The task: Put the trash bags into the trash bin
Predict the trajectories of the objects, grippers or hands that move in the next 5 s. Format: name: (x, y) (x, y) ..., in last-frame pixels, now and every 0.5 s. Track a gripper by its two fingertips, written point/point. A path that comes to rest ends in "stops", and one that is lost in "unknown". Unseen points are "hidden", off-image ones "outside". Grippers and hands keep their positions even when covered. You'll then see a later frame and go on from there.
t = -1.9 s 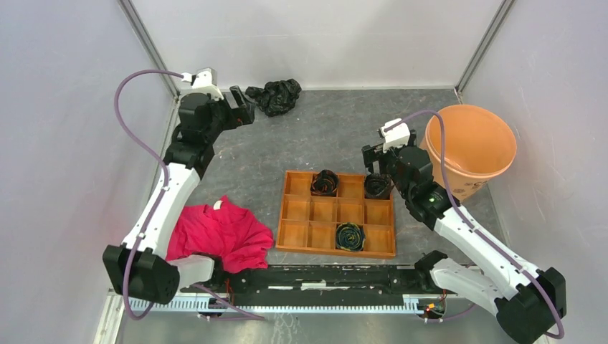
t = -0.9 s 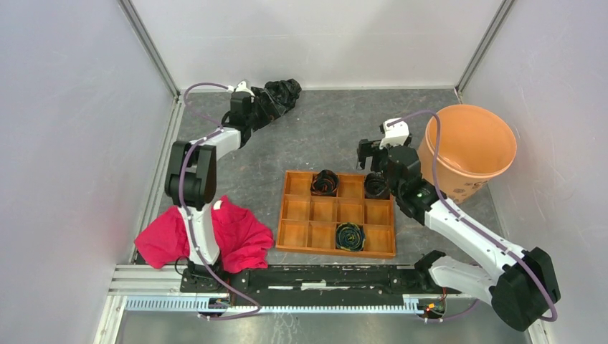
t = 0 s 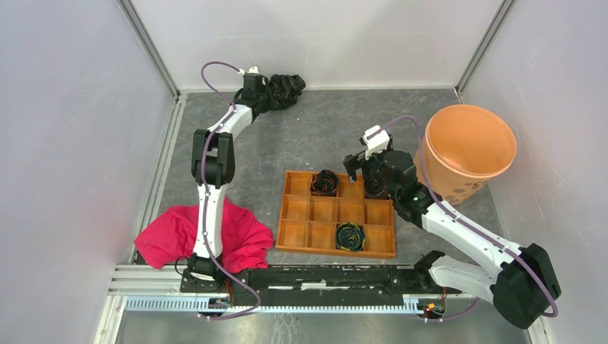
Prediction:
black trash bag: (277, 92) (281, 110) (298, 111) (301, 110) (307, 111) (330, 117) (347, 107) (348, 107) (315, 117) (285, 131) (254, 145)
robot's left gripper: (275, 104)/(275, 104) (280, 104)/(280, 104) (297, 97)/(297, 97) (301, 96)/(301, 96) (295, 99)/(313, 102) (272, 94)/(296, 102) (286, 106)/(305, 123) (300, 115)/(312, 124) (259, 106)/(259, 106) stops
robot's right gripper: (344, 161)/(369, 147) (335, 171)/(358, 157) (321, 159)/(342, 144) (301, 129)/(320, 120) (316, 114)/(316, 114) (346, 118)/(346, 118) (368, 103)/(368, 103) (369, 106)/(369, 106) (353, 106)/(363, 100) (348, 125)/(369, 117) (278, 159)/(295, 140)

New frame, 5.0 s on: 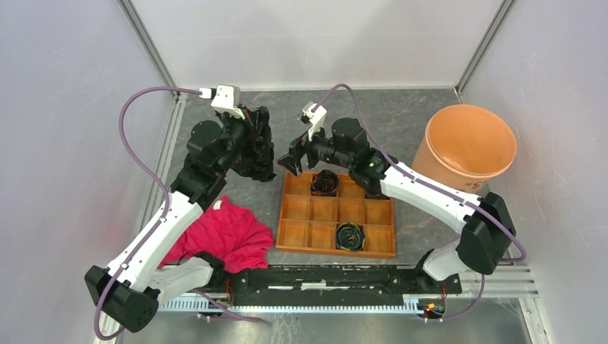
black trash bag: (254, 145) (272, 142) (274, 136) (300, 119) (320, 119) (312, 128) (311, 128) (320, 123) (316, 126) (304, 132) (301, 140)
robot's left gripper: (263, 108)/(263, 108) (264, 108)/(264, 108) (266, 108)/(266, 108) (255, 105)/(283, 110) (294, 117)/(312, 125) (301, 119)/(314, 123) (302, 120)/(302, 120) (300, 117)/(300, 117) (297, 115)/(297, 115) (296, 115)/(296, 115) (307, 133)/(307, 133)
robot's right gripper: (279, 159)/(296, 141) (268, 147)/(284, 136) (275, 141)/(278, 140) (308, 114)/(308, 114) (313, 121)/(313, 121) (310, 124)/(310, 124) (307, 133)/(314, 131) (313, 119)/(339, 117) (334, 123)/(362, 116) (320, 138)/(341, 123) (325, 122)/(344, 106)

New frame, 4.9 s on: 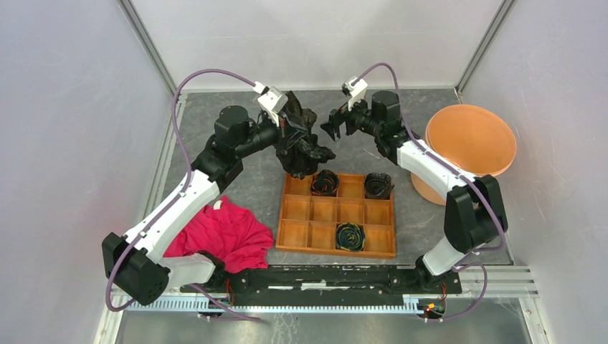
black trash bag: (301, 138) (301, 149) (300, 141) (309, 86) (305, 53) (302, 60) (297, 74) (291, 83) (283, 82) (278, 109) (284, 133)
robot's left gripper: (307, 130)/(307, 130) (295, 170)/(295, 170) (292, 174)/(292, 174) (266, 117)/(266, 117) (251, 96)/(251, 96) (265, 71)/(265, 71) (258, 162)/(258, 162) (232, 71)/(232, 71) (253, 158)/(253, 158) (257, 155)/(257, 155) (250, 140)/(250, 140)
robot's right gripper: (322, 125)/(340, 109) (322, 134)/(335, 113) (292, 150)/(293, 142) (322, 60)/(322, 60) (354, 45)/(354, 45) (331, 65)/(331, 65) (335, 119)/(335, 119) (365, 51)/(365, 51) (341, 129)/(341, 129) (340, 106)/(340, 106) (340, 109)/(340, 109)

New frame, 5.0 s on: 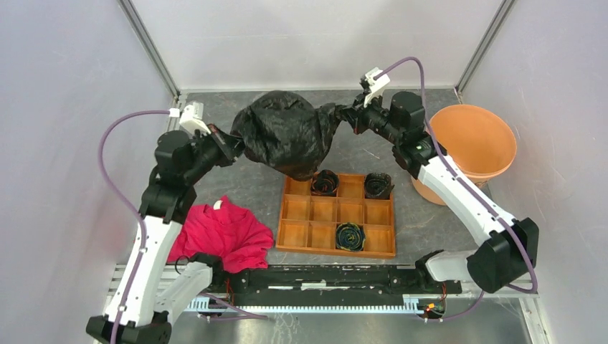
black trash bag: (284, 133) (290, 153) (296, 131) (304, 124) (311, 136) (305, 144) (310, 145) (316, 142) (328, 126) (423, 83) (498, 85)
robot's left gripper: (250, 140)/(250, 140) (265, 171)/(265, 171) (261, 113)/(261, 113) (269, 136)/(269, 136) (302, 109)/(302, 109) (321, 118)/(321, 118) (323, 117)/(323, 117) (324, 117)/(324, 117) (275, 112)/(299, 110) (253, 129)/(280, 129) (259, 136)/(286, 139)
robot's right gripper: (340, 110)/(340, 110) (346, 140)/(346, 140) (355, 82)/(355, 82) (360, 129)/(360, 129) (350, 116)/(350, 116) (324, 128)/(324, 126) (310, 139)/(318, 129) (315, 128)/(318, 126) (338, 109)/(338, 109) (463, 52)/(463, 52) (519, 66)/(519, 66)

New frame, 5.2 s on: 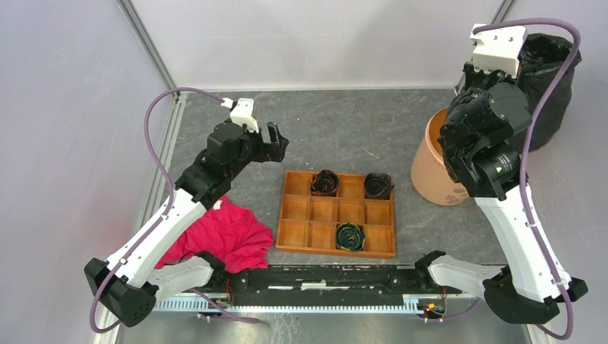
black trash bag: (525, 95) (505, 116) (504, 110) (488, 123) (477, 131) (441, 125) (382, 106) (357, 92) (360, 70) (365, 55) (362, 64)
orange trash bin: (465, 153) (465, 153) (465, 153) (465, 153) (465, 153) (438, 143) (383, 124) (355, 116) stops
robot's left gripper: (259, 137)/(286, 140) (261, 137)/(288, 139) (262, 138)/(289, 141) (263, 140)/(289, 143) (264, 141)/(290, 145) (264, 141)/(290, 145) (265, 143)/(291, 146) (264, 135)/(290, 137) (265, 114)/(292, 115) (300, 92)/(321, 107) (313, 88)/(330, 96)
robot's right gripper: (511, 69)/(511, 69) (515, 66)/(515, 66) (521, 58)/(521, 58) (500, 98)/(500, 98) (466, 141)/(466, 141) (418, 129)/(418, 129) (355, 113)/(355, 113) (337, 94)/(337, 94) (368, 21)/(368, 21) outside outside

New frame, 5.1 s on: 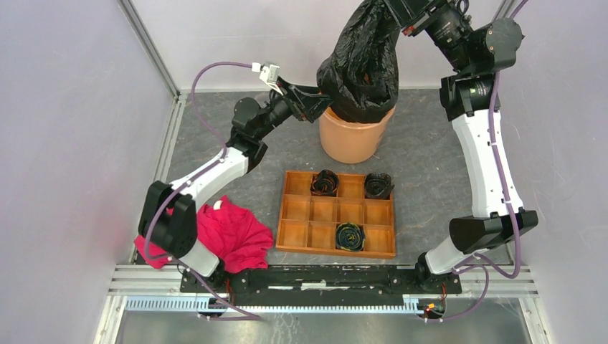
black trash bag: (361, 66) (367, 60) (357, 58) (359, 69) (364, 78) (363, 79) (360, 78) (361, 79) (362, 81) (362, 82) (355, 85)
robot's left gripper: (321, 88)/(334, 96) (341, 87)/(343, 87) (331, 87)/(332, 87) (328, 93)/(336, 93) (312, 97)/(333, 95) (326, 96)/(345, 104) (336, 83)/(362, 91) (312, 106)/(339, 113) (330, 61)/(360, 69) (357, 82)/(367, 85) (340, 89)/(340, 89)
robot's right gripper: outside outside outside (381, 31)/(381, 31) (392, 32)/(392, 32) (384, 35)/(384, 35) (360, 41)/(360, 41) (364, 40)/(364, 40) (363, 42)/(363, 42) (361, 44)/(361, 44) (385, 51)/(403, 46)

